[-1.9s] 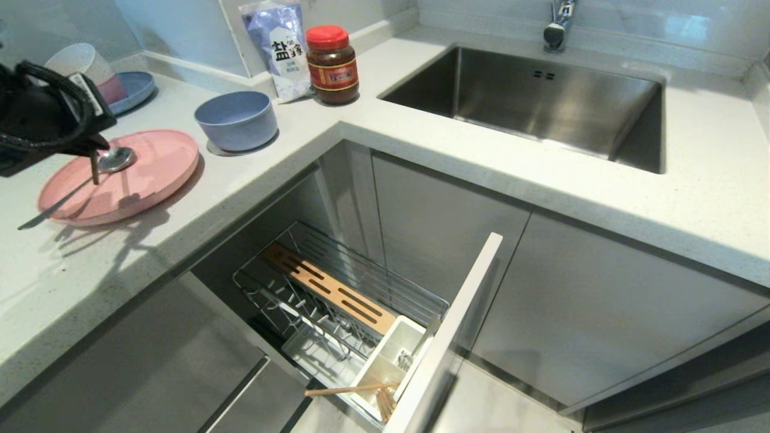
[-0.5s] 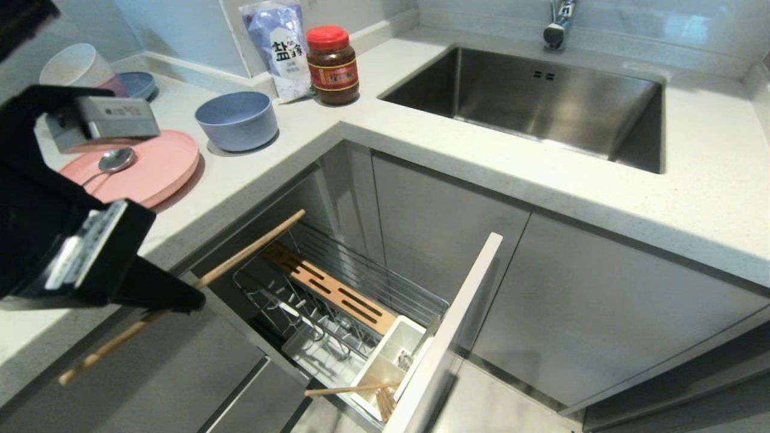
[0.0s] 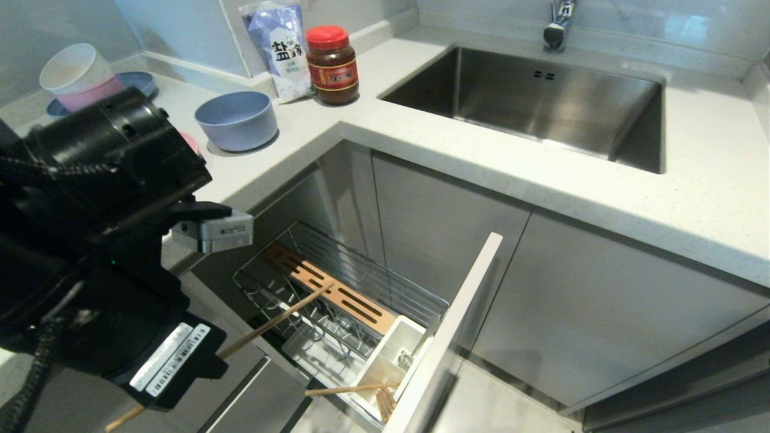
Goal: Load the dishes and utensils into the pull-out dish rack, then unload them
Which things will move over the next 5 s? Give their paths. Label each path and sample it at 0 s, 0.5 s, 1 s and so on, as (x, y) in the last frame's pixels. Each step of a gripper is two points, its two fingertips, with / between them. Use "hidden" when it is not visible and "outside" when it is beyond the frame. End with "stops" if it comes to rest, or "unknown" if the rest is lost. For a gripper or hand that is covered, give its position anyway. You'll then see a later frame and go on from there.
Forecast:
wooden chopstick: (223, 355) (254, 376) (276, 391) (298, 410) (313, 408) (328, 401) (342, 394) (347, 392) (351, 390) stops
robot's left gripper: (218, 367)/(222, 369) (243, 387)/(246, 390) (261, 403)/(263, 406) (274, 427)/(276, 431) (310, 418)/(312, 421) (321, 404)/(323, 407) (340, 388)/(341, 390) (350, 384)/(352, 387) (349, 379)/(356, 389) (342, 356)/(367, 394) (328, 324)/(361, 361)

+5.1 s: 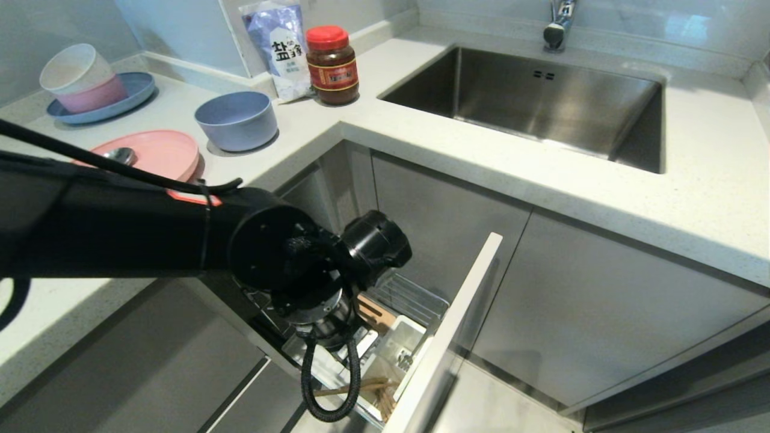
robot's left gripper: (328, 320)/(360, 350) (304, 272)/(305, 272) (174, 169)/(176, 169) outside outside outside outside/(34, 193) (23, 207)/(92, 195) (38, 206)/(111, 194) (46, 205)/(120, 193) (39, 199)/(116, 188)

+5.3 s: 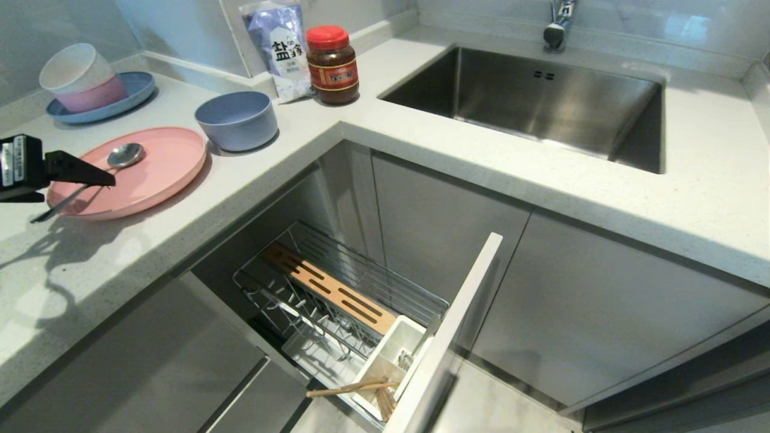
metal spoon: (96, 178) (95, 178) (94, 179) (92, 170) (90, 160) (88, 153) (95, 169) (101, 185) (105, 195) stops
robot's left gripper: (42, 196)/(118, 185) (59, 194)/(132, 184) (62, 196)/(135, 186) (79, 197)/(114, 193) (91, 196)/(94, 196) (74, 165)/(77, 164) (94, 120)/(95, 120) (51, 143)/(67, 139) (45, 180)/(111, 167) (69, 195)/(148, 180) (77, 204)/(161, 189)

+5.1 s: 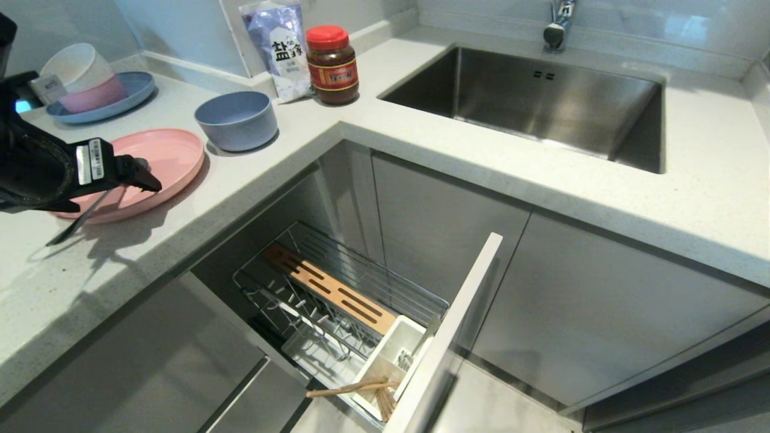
metal spoon: (105, 195) (105, 195) (113, 192) (113, 185) (96, 154) (115, 120) (175, 198) (226, 276) (274, 314) (317, 334) (348, 351)
robot's left gripper: (78, 204)/(162, 189) (82, 206)/(167, 191) (106, 202)/(144, 195) (122, 197)/(125, 197) (91, 157)/(93, 156) (132, 110)/(134, 108) (206, 199)/(208, 198) (248, 279)/(250, 279) (291, 323)/(293, 323) (331, 337)/(333, 337) (350, 351)/(352, 352)

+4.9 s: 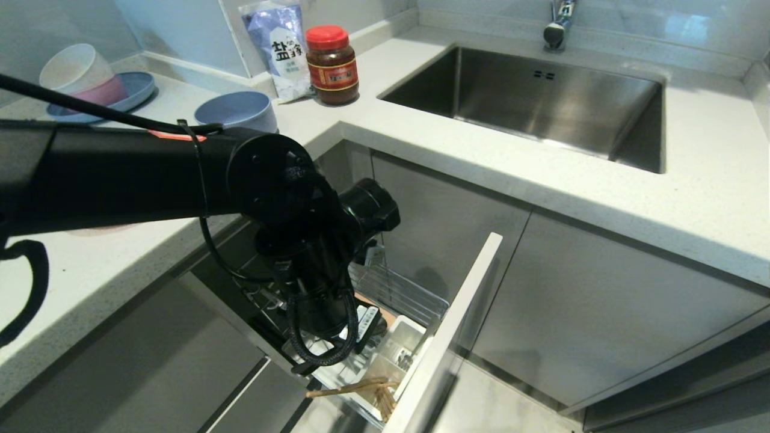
metal spoon: (348, 348) (350, 360) (355, 367) (357, 359) (358, 351) (364, 351) (371, 351) (381, 350) (390, 350) (396, 350) hidden
robot's left gripper: (347, 347)/(349, 348) (351, 362)/(353, 363) (356, 373)/(357, 375) (355, 367)/(356, 369) (359, 358)/(360, 360) (364, 356)/(365, 358) (369, 359)/(370, 360) (380, 356)/(380, 358) (384, 357)/(385, 358) (389, 356)/(390, 357) (386, 340)/(399, 366)

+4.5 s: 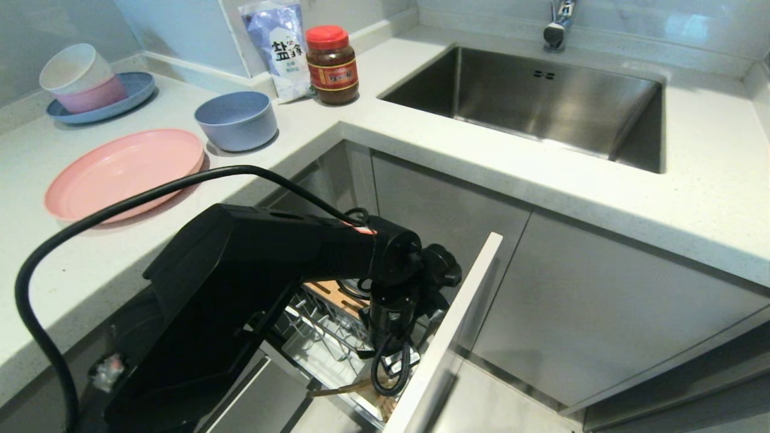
robot's left gripper: (389, 356)/(389, 358) (387, 341)/(398, 365) (384, 323)/(404, 366) (372, 280)/(406, 327) (342, 238)/(355, 242) (264, 158)/(266, 158) (226, 78)/(227, 78) (241, 90)/(243, 89) (234, 104)/(273, 92) (233, 116)/(286, 102) (236, 125)/(294, 113)

